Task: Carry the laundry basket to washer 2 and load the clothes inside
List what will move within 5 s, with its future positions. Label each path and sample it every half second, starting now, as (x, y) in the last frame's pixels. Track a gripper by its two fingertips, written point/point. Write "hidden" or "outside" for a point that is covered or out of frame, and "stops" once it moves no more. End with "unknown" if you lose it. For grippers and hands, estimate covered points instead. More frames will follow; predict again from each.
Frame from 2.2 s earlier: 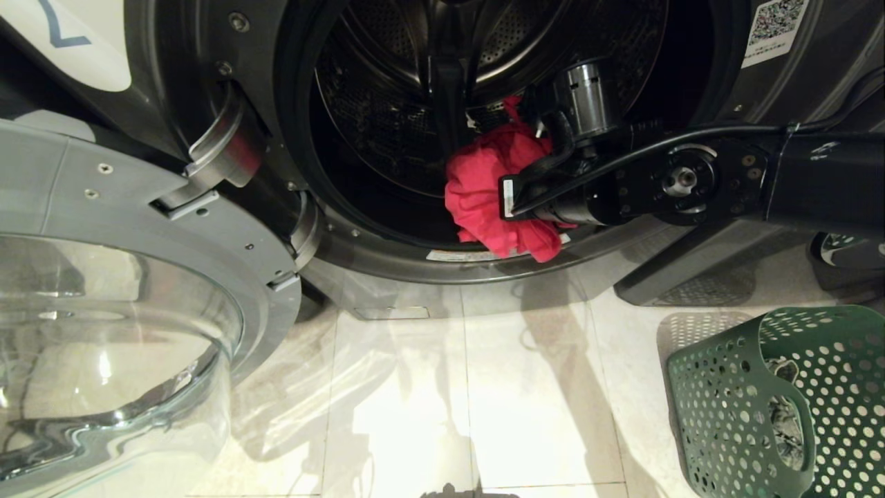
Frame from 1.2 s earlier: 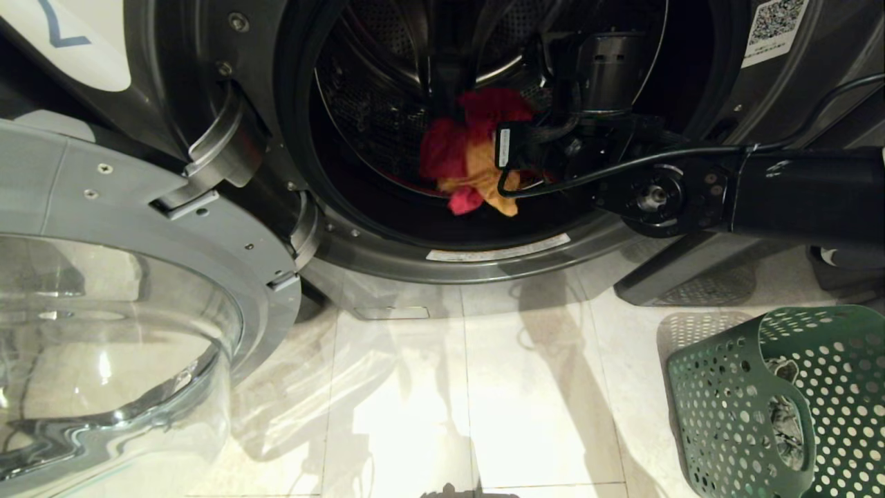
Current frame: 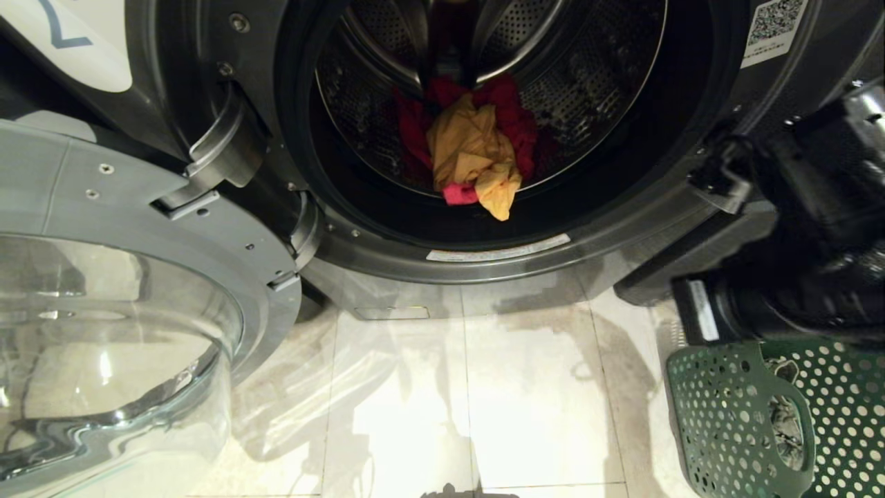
robot's right gripper: (662, 303)/(665, 302) outside outside outside (823, 427)/(825, 428) (797, 406)/(799, 406) (753, 382)/(785, 388) (741, 372)/(784, 379) (735, 387)/(774, 394) (751, 395)/(754, 395) (774, 393)/(777, 394)

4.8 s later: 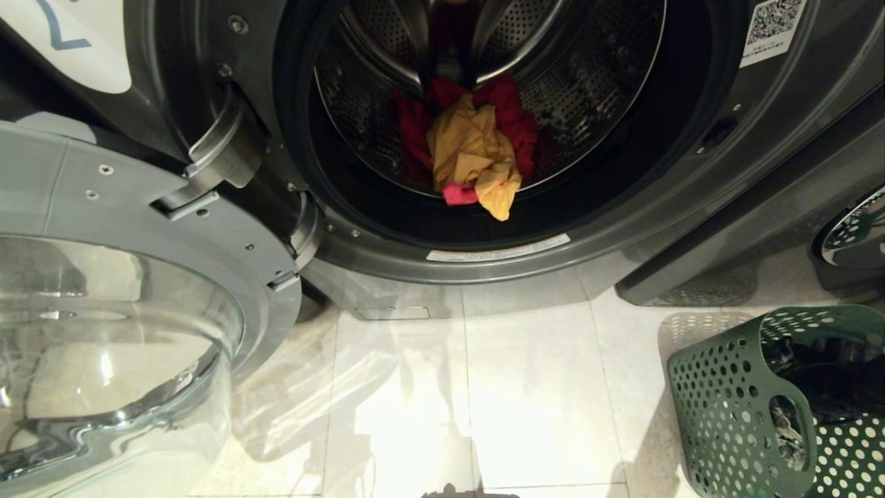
faded grey denim garment: (783, 419) (805, 413) (826, 371) (807, 294) (734, 282) (670, 216) (616, 178) (566, 187) (515, 197) (495, 192) (498, 169)
robot's right gripper: (757, 394)/(761, 395) (810, 390)/(813, 390) outside outside outside (814, 145)/(814, 140) (599, 115)/(604, 113) (542, 123)/(547, 121) (496, 80)/(501, 80) (511, 63)/(516, 63) (525, 15)/(530, 15)

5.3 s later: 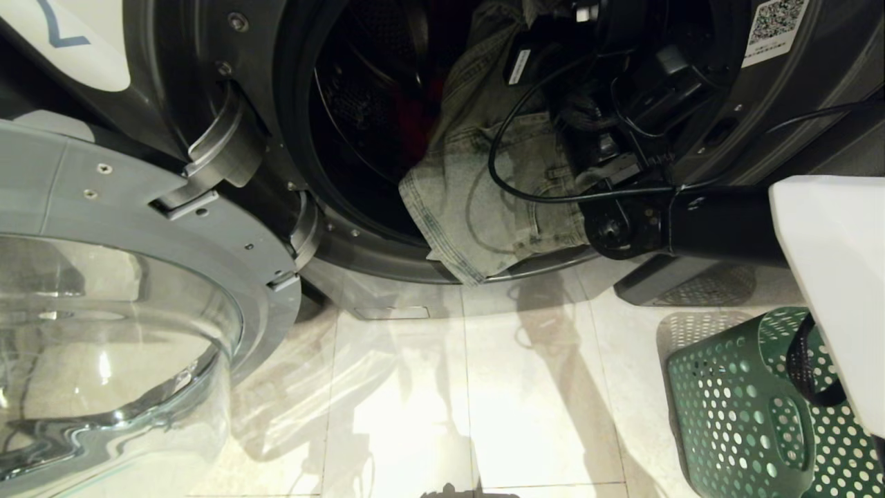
faded grey denim garment: (501, 155) (500, 146) (498, 149) (501, 174) (503, 188) (503, 184) stops
robot's right gripper: outside outside (509, 5)/(515, 5) (502, 129)/(505, 128) (495, 140)/(521, 135) (473, 136)/(525, 133) (473, 195)/(534, 184) (466, 223)/(532, 212) (452, 244)/(513, 227) (452, 251)/(510, 234) (472, 249)/(498, 241)

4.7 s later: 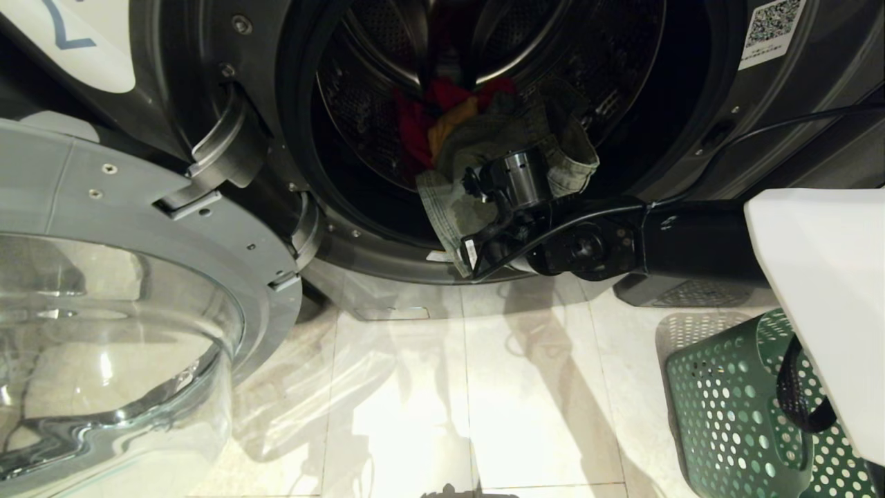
faded grey denim garment: (503, 180) (499, 178) (501, 172) (498, 141) (498, 128) (499, 166) (499, 166) (499, 166) (499, 166) (499, 158) (500, 147)
robot's right gripper: (459, 250)/(506, 237) (485, 246)/(487, 245) (486, 223)/(488, 223) (499, 105)/(501, 104) (507, 40)/(538, 38) (479, 122)/(533, 121) (470, 170)/(538, 169) (490, 234)/(526, 228) (513, 228)/(515, 227) (496, 177)/(498, 177) (504, 150)/(507, 150)

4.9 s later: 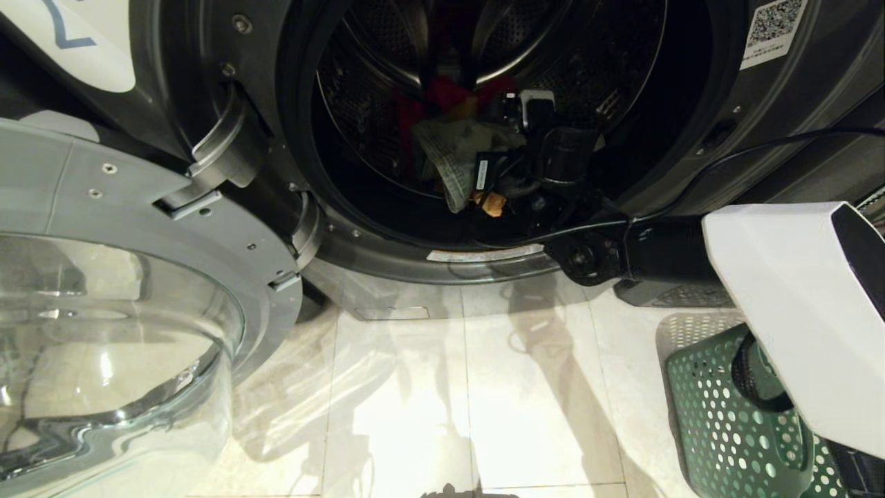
faded grey denim garment: (499, 147) (502, 149) (502, 144) (506, 130) (506, 159) (505, 162) (505, 162) (505, 162) (504, 160) (503, 156) (501, 151)
robot's right gripper: (497, 144)/(499, 144) (516, 140)/(518, 140) (520, 114)/(523, 114) (536, 76)/(538, 76) (511, 170)/(514, 171) (524, 181)/(526, 182) (536, 197)/(539, 198) (498, 211)/(500, 211) (487, 193)/(489, 193) (499, 137)/(502, 137) (503, 134)/(505, 134)

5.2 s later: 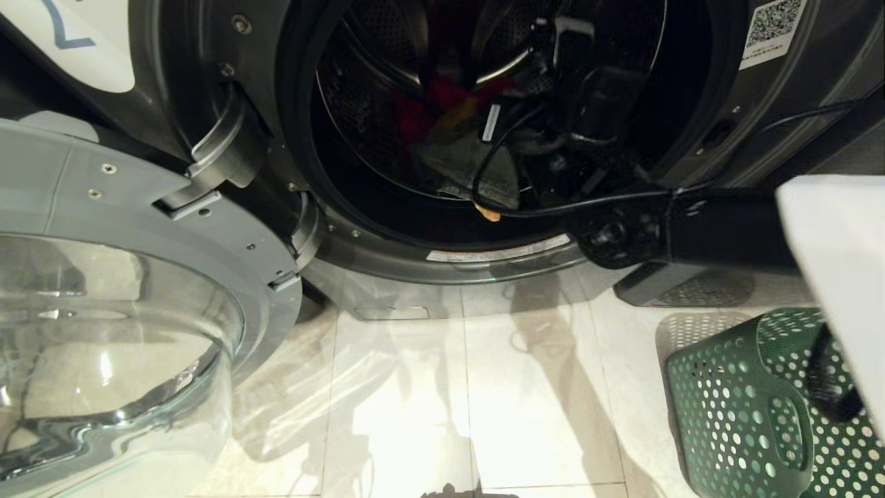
red garment: (467, 136) (467, 136) (467, 136) (467, 136) (467, 136) (467, 136) (467, 136) (467, 136) (467, 139) (464, 168) (462, 192)
yellow garment: (474, 152) (474, 152) (474, 152) (474, 152) (474, 152) (474, 152) (474, 152) (474, 152) (474, 156) (471, 184) (469, 209)
faded grey denim garment: (501, 149) (503, 155) (503, 155) (503, 155) (503, 155) (503, 155) (503, 155) (503, 155) (502, 158) (495, 184) (491, 209)
robot's right gripper: (509, 93)/(512, 93) (510, 239)/(513, 239) (759, 400)/(762, 399) outside outside outside outside stops

